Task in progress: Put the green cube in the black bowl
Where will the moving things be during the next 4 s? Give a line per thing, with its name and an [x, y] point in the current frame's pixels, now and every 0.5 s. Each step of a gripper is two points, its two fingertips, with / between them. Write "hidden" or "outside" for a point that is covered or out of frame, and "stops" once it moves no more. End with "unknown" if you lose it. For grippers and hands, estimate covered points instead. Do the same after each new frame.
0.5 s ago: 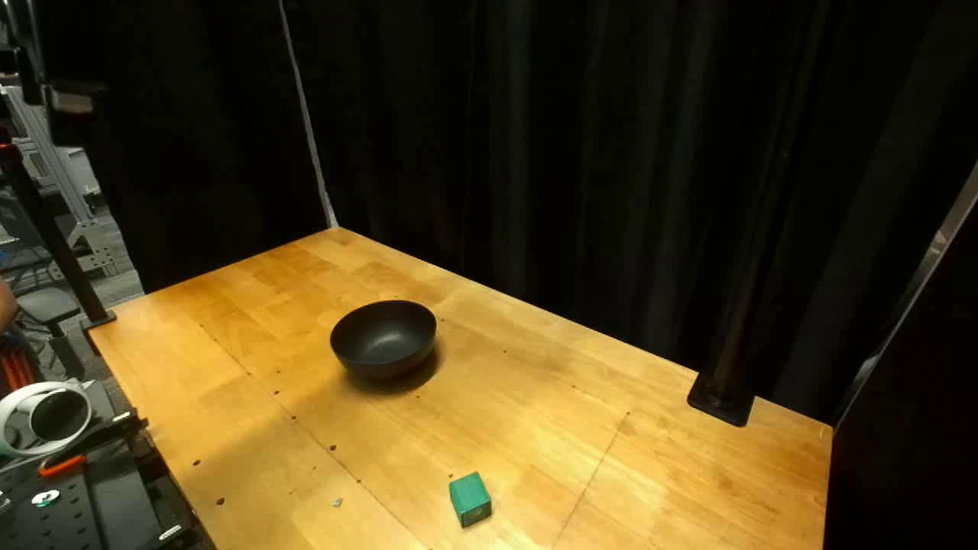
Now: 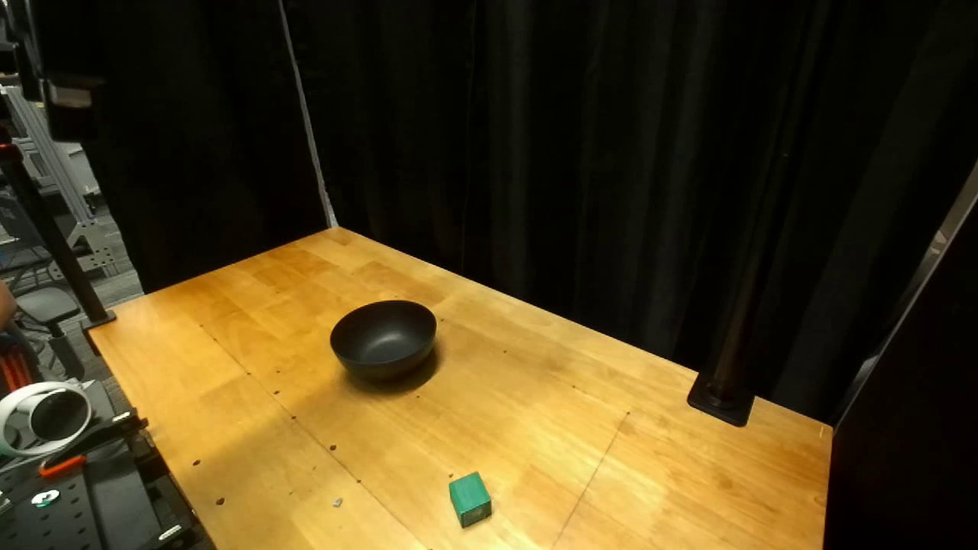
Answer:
green cube: [471, 500] [471, 500] [471, 500] [471, 500] [471, 500] [470, 501] [452, 502] [414, 419] [336, 336]
gripper: [72, 139]/[45, 104] [195, 245]/[170, 199] [269, 370]/[253, 311] [375, 426]/[357, 372] [450, 481]/[431, 425] [491, 521]/[473, 469] [467, 541]/[459, 507] [422, 438]/[421, 406] [333, 344]/[334, 318]

